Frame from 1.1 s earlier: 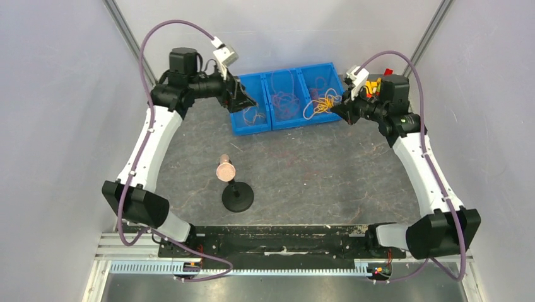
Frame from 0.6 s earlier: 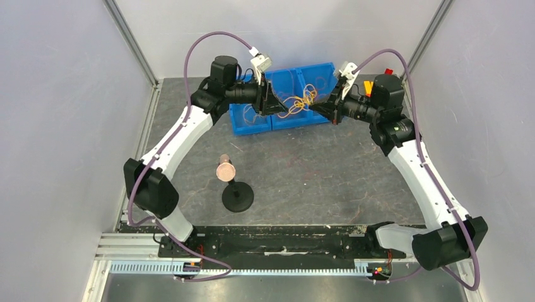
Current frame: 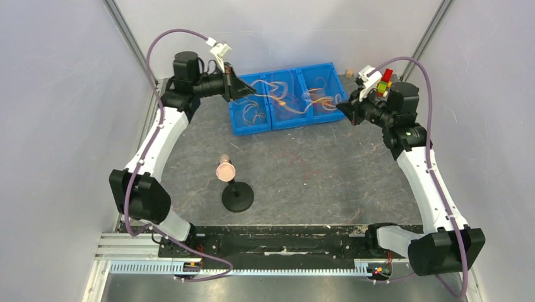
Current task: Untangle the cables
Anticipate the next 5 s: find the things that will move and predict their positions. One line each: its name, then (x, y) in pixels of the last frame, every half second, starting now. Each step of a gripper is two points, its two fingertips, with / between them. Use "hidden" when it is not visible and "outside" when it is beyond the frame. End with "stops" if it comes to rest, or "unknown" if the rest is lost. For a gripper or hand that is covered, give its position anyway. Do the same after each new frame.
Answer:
yellow cable bundle: (293, 98) (284, 89) (242, 84) (241, 76) (244, 82) (245, 96) (247, 107) stops
thin red cable: (293, 160) (293, 160) (293, 160) (293, 160) (293, 160) (293, 160) (293, 160) (293, 160) (292, 160) (291, 153) (290, 123)
robot's left gripper: (254, 90)/(254, 90) (227, 63)/(227, 63) (222, 38)/(222, 38) (218, 19)/(218, 19) (226, 32)/(226, 32) (244, 84)/(244, 84) (234, 83)/(246, 87) (216, 57)/(231, 62) (220, 64)/(234, 68) (222, 62)/(236, 66) (225, 65)/(238, 69)
robot's right gripper: (337, 104)/(338, 104) (360, 111)/(360, 111) (334, 127)/(350, 115) (334, 128)/(350, 115) (333, 129)/(350, 116) (332, 131)/(348, 120) (317, 145)/(331, 132) (289, 161)/(298, 143) (285, 157)/(290, 146) (287, 138)/(287, 138) (292, 95)/(292, 95)

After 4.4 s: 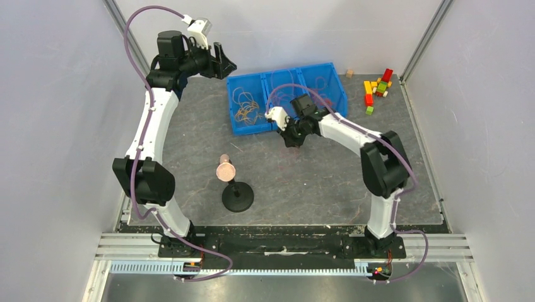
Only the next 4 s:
yellow cable bundle: (247, 108) (247, 108) (247, 108) (247, 108) (247, 108) (248, 107) (248, 101) (248, 96) (248, 93)
thin red cable: (291, 157) (290, 126) (289, 96) (284, 97) (285, 102) (285, 101) (286, 97) stops
robot's left gripper: (221, 62)/(236, 66) (224, 64)/(238, 68) (225, 64)/(238, 68) (221, 72)/(234, 75) (214, 98)/(228, 98) (233, 130)/(234, 130) (240, 116)/(242, 115) (217, 95)/(230, 94) (192, 136)/(209, 136)
robot's right gripper: (287, 145)/(287, 145) (290, 102)/(291, 102) (292, 64)/(292, 64) (284, 74)/(285, 73) (282, 84)/(299, 70) (318, 95)/(339, 81) (324, 103)/(345, 91) (341, 105)/(364, 97) (351, 155)/(374, 152)

